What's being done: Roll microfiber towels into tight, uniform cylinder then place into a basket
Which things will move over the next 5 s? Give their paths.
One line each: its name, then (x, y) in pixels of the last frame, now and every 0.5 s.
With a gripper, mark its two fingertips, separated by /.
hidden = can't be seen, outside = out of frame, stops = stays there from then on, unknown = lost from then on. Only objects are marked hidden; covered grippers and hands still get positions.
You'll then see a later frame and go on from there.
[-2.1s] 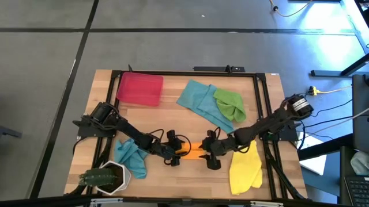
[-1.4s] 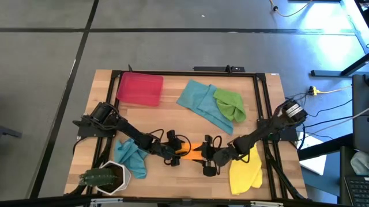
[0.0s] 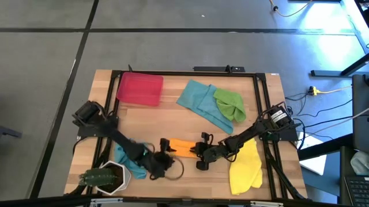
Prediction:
robot's left gripper: (176, 152)/(174, 161) (182, 152)/(179, 160) (179, 150)/(177, 155) (178, 151)/(178, 151) (178, 152)/(178, 152) (177, 158)/(177, 158) stops
robot's right gripper: (192, 151)/(192, 150) (192, 152)/(192, 150) (192, 152)/(192, 151) (191, 152)/(191, 151) (195, 156)/(195, 150) (199, 168)/(197, 159) (195, 165)/(193, 157) (196, 161)/(195, 155) (197, 159)/(197, 159) stops

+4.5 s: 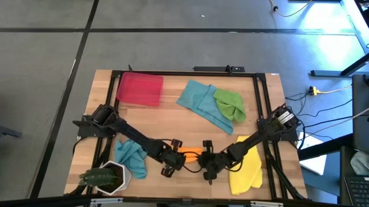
orange microfiber towel: (182, 154) (182, 154) (184, 152) (185, 150) (185, 148) stops
robot's left gripper: (178, 161)/(178, 161) (178, 160)/(178, 160) (178, 158)/(178, 158) (177, 154)/(177, 155) (178, 146)/(177, 151) (183, 147)/(182, 153) (188, 153)/(187, 156) (187, 153)/(187, 153) stops
robot's right gripper: (197, 160)/(197, 159) (196, 161)/(196, 161) (198, 156)/(198, 156) (198, 153)/(198, 152) (199, 151)/(199, 151) (199, 151)/(199, 150) (199, 151)/(199, 150) (199, 153)/(199, 149) (199, 152)/(199, 142) (194, 167)/(193, 161) (196, 152)/(196, 151)

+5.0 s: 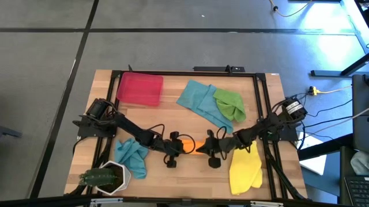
robot's left gripper: (185, 153)/(185, 153) (185, 152)/(185, 152) (185, 152)/(185, 152) (186, 152)/(186, 155) (182, 136)/(182, 138) (180, 138)/(180, 138) (180, 139)/(180, 140) (180, 139)/(180, 141) (176, 146)/(176, 152) (173, 140)/(173, 147) (175, 136)/(175, 144)
robot's right gripper: (196, 152)/(196, 151) (194, 152)/(194, 152) (193, 146)/(194, 146) (195, 142)/(195, 142) (195, 143)/(195, 143) (195, 144)/(195, 144) (196, 140)/(196, 140) stops

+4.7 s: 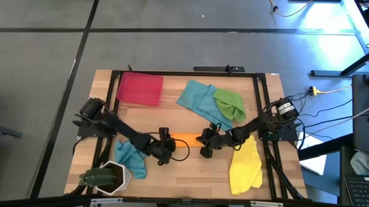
orange microfiber towel: (186, 140) (186, 139) (187, 138) (187, 138) (187, 137) (186, 136) (183, 133) (173, 120) (161, 104) (149, 88) (145, 87)
robot's left gripper: (174, 139)/(174, 147) (175, 134)/(175, 142) (174, 137)/(174, 138) (174, 138)/(174, 138) (174, 139)/(174, 139) (174, 139)/(174, 139) (173, 138)/(173, 138) (160, 117)/(160, 117) (144, 96)/(144, 96) (130, 87)/(130, 87) (126, 88)/(126, 88)
robot's right gripper: (197, 140)/(197, 140) (197, 140)/(197, 140) (197, 141)/(197, 141) (199, 154)/(199, 149) (202, 148)/(203, 137) (203, 143)/(204, 136) (201, 138)/(201, 137) (184, 120)/(184, 119) (176, 94)/(176, 93) (161, 90)/(162, 90) (156, 89)/(156, 88)

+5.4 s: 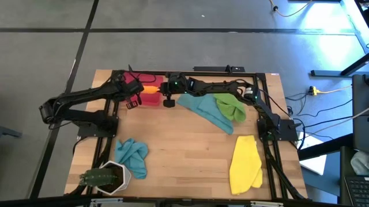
orange microfiber towel: (144, 90) (144, 90) (143, 93) (142, 94) (141, 94) (142, 99) (142, 105) (142, 106) (142, 105) (142, 104) (140, 97)
red plastic basket: (140, 89) (140, 89) (140, 89) (141, 89) (141, 90) (143, 93) (145, 97) (145, 98) (145, 98) (145, 97) (142, 89)
robot's left gripper: (128, 90)/(128, 90) (128, 89)/(128, 89) (129, 91)/(129, 91) (127, 91)/(129, 95) (126, 82)/(128, 87) (127, 83)/(130, 89) (128, 83)/(131, 90) (136, 77)/(140, 84) (160, 105)/(162, 111) (164, 115)/(166, 121) (158, 106)/(160, 111)
robot's right gripper: (157, 91)/(157, 90) (156, 92)/(156, 91) (156, 94)/(156, 94) (156, 96)/(156, 95) (155, 97)/(155, 96) (155, 102)/(155, 100) (155, 110)/(153, 101) (164, 107)/(162, 101) (185, 130)/(183, 126) (197, 137)/(196, 132) (198, 136)/(197, 132)

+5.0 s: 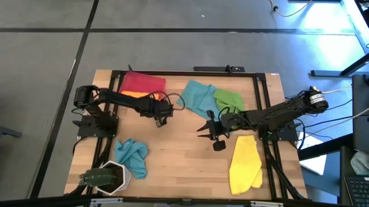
robot's left gripper: (158, 106)/(160, 111) (175, 98)/(177, 104) (194, 119)/(195, 126) (195, 108)/(196, 115) (188, 111)/(189, 118) (187, 117)/(188, 123) (187, 116)/(188, 123) (187, 118)/(188, 124) stops
robot's right gripper: (198, 136)/(197, 132) (198, 133)/(197, 129) (199, 137)/(198, 133) (198, 126)/(197, 121) (201, 127)/(200, 122) (201, 127)/(201, 123) (201, 126)/(201, 122) (207, 116)/(208, 112) (221, 104)/(224, 101) (211, 101)/(214, 97) (214, 99)/(217, 93)

